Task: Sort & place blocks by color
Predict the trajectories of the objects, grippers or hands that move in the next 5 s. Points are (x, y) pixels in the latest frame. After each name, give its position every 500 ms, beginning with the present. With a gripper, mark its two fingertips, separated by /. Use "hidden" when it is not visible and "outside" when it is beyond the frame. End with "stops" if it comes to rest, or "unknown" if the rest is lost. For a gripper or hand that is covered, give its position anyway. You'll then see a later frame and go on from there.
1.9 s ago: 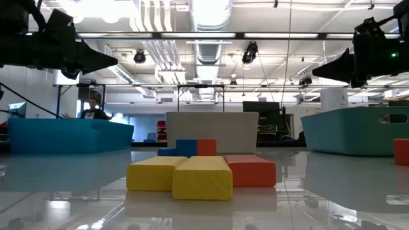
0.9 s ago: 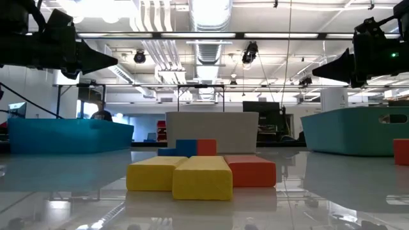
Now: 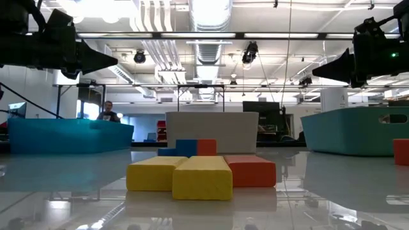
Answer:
robot's left gripper: (117, 68)/(117, 68) (117, 67)/(117, 66) (117, 53)/(117, 52) (108, 19)/(108, 19) (109, 21)/(109, 20) (111, 23)/(111, 23) stops
robot's right gripper: (312, 83)/(312, 84) (312, 83)/(312, 84) (312, 83)/(312, 84) (309, 56)/(309, 58) (296, 43)/(296, 44) (275, 37)/(275, 38) (237, 42)/(238, 43) (221, 68)/(221, 68) (205, 88)/(205, 89) (208, 128)/(207, 124) (207, 139)/(207, 133)

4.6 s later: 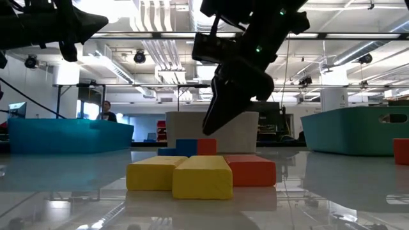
small red cube: (206, 148) (206, 148) (206, 148) (209, 142) (234, 120) (281, 113) (329, 106) hidden hidden hidden hidden
robot's left gripper: (111, 24)/(111, 24) (111, 24)/(111, 24) (112, 25)/(112, 24) (112, 25)/(112, 24) (112, 25)/(112, 24) (112, 25)/(112, 24) (112, 25)/(112, 25) (112, 25)/(112, 25) (112, 25)/(112, 25) (113, 23)/(113, 22) (136, 5)/(136, 5)
robot's right gripper: (207, 132)/(206, 127) (209, 145)/(208, 138) (207, 147)/(207, 143) (212, 144)/(211, 141) (233, 105)/(233, 106) (282, 76)/(288, 77) (329, 99)/(338, 100) (334, 120)/(344, 118) (326, 126)/(339, 124) (312, 105)/(323, 106) (285, 74)/(291, 76)

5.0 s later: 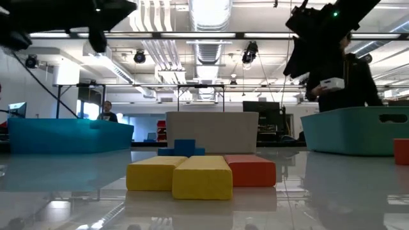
blue wedge block: hidden hidden hidden hidden hidden (54, 157) (54, 157) (54, 157) (55, 155) (64, 136) (101, 87)
robot's left gripper: (136, 5)/(136, 5) (157, 9)/(157, 8) (31, 92)/(31, 92) outside outside (35, 132)/(35, 132) (46, 137)/(42, 138) (62, 143)/(50, 148) (62, 155)/(52, 160) (68, 131)/(63, 132) (101, 87)/(106, 86)
robot's right gripper: (285, 74)/(291, 76) (276, 62)/(280, 64) (272, 58)/(275, 59) stops

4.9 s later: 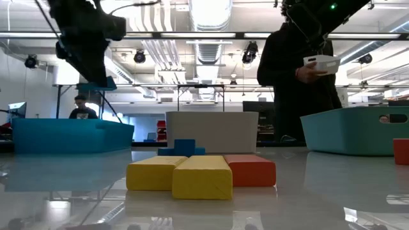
blue wedge block: (100, 85) (109, 95) (162, 80) (206, 86) (213, 111) hidden hidden hidden hidden hidden hidden
robot's left gripper: (99, 87)/(103, 85) (107, 96)/(113, 97) (163, 80)/(167, 79) (205, 89)/(209, 87) (206, 118)/(211, 118) (205, 118)/(210, 118) (209, 82)/(215, 78) (206, 32)/(211, 23) (205, 32)/(209, 23) stops
robot's right gripper: (273, 60)/(276, 61) (274, 61)/(276, 62) (275, 63)/(277, 63) (288, 71)/(290, 71) (288, 71)/(290, 71) (291, 72)/(293, 75) (308, 62)/(310, 71) (347, 44)/(350, 58) outside outside outside

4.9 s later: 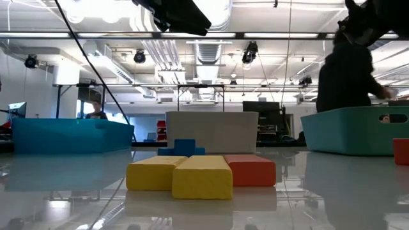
red cylinder block: hidden hidden hidden hidden (337, 71) (328, 88) hidden hidden hidden hidden hidden
robot's left gripper: (205, 33)/(208, 26) (204, 34)/(207, 28) (204, 34)/(208, 28) (204, 33)/(208, 27) (205, 32)/(209, 26) (204, 32)/(209, 26) (204, 33)/(208, 28) (202, 38)/(207, 30) (182, 62)/(186, 54) (140, 98)/(146, 86) outside
robot's right gripper: outside outside outside (391, 59)/(397, 65) (322, 62)/(326, 63) (320, 101)/(323, 101) (321, 122)/(325, 120) (305, 103)/(311, 103) (286, 64)/(289, 69) (265, 26)/(264, 35) (263, 33)/(262, 41)

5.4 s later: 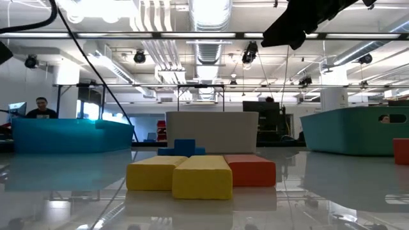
blue rectangular block: hidden hidden hidden hidden hidden hidden (42, 73) (132, 79) (191, 74) (209, 93) (213, 109)
robot's left gripper: outside outside outside outside outside outside (72, 64)/(73, 63) (113, 89)/(113, 89) (200, 62)/(200, 62) (207, 105)/(208, 104) (208, 104)/(208, 101)
robot's right gripper: (264, 37)/(262, 44) (264, 37)/(262, 44) (265, 40)/(263, 47) (265, 40)/(263, 47) (265, 41)/(263, 48) (266, 41)/(264, 49) (266, 42)/(264, 49) (272, 51)/(269, 56) (258, 51)/(259, 53) (258, 53)/(261, 54) (258, 53)/(262, 55)

